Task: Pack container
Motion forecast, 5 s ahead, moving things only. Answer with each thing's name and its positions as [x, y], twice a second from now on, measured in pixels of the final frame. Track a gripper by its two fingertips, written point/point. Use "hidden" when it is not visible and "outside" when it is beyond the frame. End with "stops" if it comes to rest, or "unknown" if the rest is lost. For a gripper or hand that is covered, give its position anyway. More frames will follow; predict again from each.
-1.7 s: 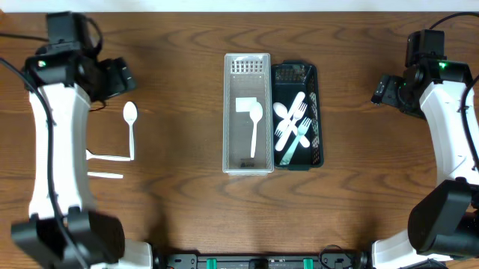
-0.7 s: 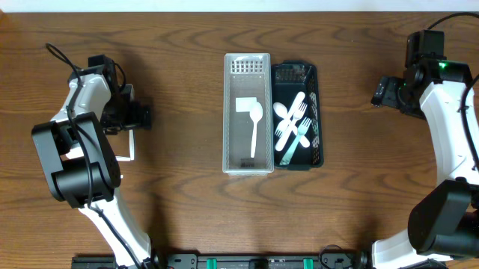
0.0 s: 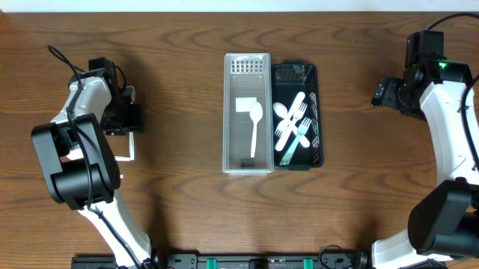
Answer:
white plastic spoon: [131, 130] [156, 118] [181, 105] [215, 110] [243, 132] [242, 137] stops
robot's left gripper: [126, 133]/[140, 131] [133, 132]/[134, 132] [142, 117]/[142, 117] [233, 108]/[234, 108] [239, 129]/[246, 130] [171, 90]/[212, 90] [67, 153]/[79, 115] [82, 164]/[92, 133] [90, 163]/[103, 133] [95, 163]/[104, 142] [101, 154]/[102, 152]

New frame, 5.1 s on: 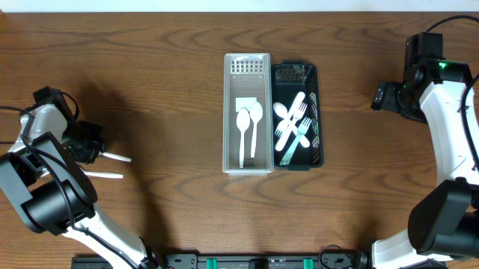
white plastic spoon: [98, 152] [109, 152] [175, 90] [233, 116] [250, 136] [251, 140] stops
robot's left gripper: [102, 154]/[102, 153] [112, 155]/[113, 154] [178, 83]/[179, 83] [249, 116]/[250, 117] [220, 108]/[238, 111] [73, 143]/[101, 111] [76, 191]/[86, 155] [83, 192]/[94, 160] [84, 191]/[94, 159] [84, 191]/[95, 159] [92, 176]/[92, 175]

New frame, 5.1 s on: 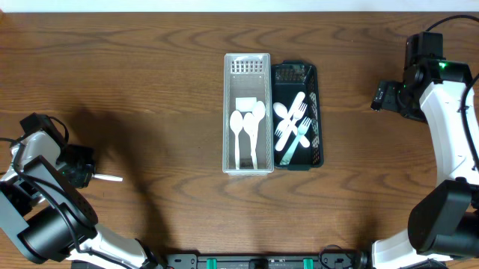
white plastic spoon: [89, 175] [99, 171] [177, 84] [221, 114] [236, 130] stops
robot's left gripper: [92, 176]/[92, 175] [102, 170]/[102, 169] [180, 82]/[181, 81] [238, 115]/[238, 115] [233, 120]/[243, 122] [142, 49]/[183, 41] [93, 33]/[135, 19] [89, 91]/[136, 81] [101, 134]/[146, 127] [107, 146]/[151, 138] [116, 176]/[158, 170]
robot's right gripper: [382, 105]/[422, 115] [382, 104]/[422, 114] [381, 103]/[421, 114] [380, 103]/[419, 114] [380, 103]/[419, 114] [369, 63]/[408, 73] [368, 16]/[412, 16] [407, 62]/[461, 70] [396, 143]/[443, 157] [389, 157]/[435, 170] [383, 169]/[430, 179]

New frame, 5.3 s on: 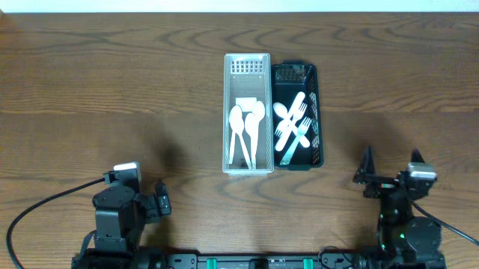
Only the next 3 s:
robot's left gripper: [118, 188]/[159, 182] [118, 188]/[159, 183] [118, 188]/[159, 183] [118, 188]/[159, 183] [111, 155]/[155, 151] [123, 148]/[165, 148] [130, 151]/[170, 152]
robot's right gripper: [368, 145]/[413, 150] [351, 149]/[391, 150] stops

